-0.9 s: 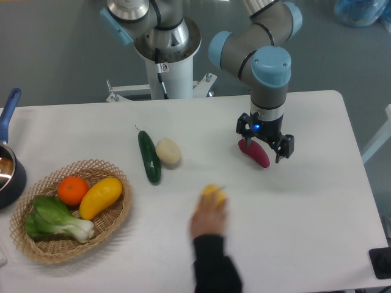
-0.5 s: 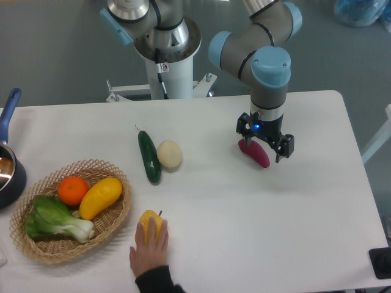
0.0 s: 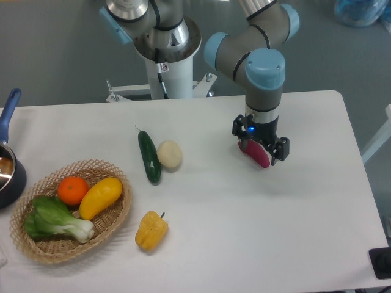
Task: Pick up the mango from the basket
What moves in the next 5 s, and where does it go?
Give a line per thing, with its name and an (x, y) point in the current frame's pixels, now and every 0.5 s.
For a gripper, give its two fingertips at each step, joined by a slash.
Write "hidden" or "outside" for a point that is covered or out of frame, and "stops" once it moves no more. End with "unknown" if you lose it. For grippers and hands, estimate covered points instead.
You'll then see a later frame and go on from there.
yellow mango: (100, 198) (100, 198) (100, 198) (100, 198) (100, 198) (100, 198) (100, 198) (101, 198) (103, 198) (156, 199) (234, 179)
gripper: (273, 163)/(245, 147) (244, 175)/(214, 162) (193, 199)/(164, 182) (135, 196)/(111, 174) (115, 194)/(93, 173) (116, 197)/(94, 176) (117, 204)/(95, 184) (108, 198)/(101, 193) (115, 196)/(107, 191) (166, 199)/(155, 194) (256, 176)/(246, 172)

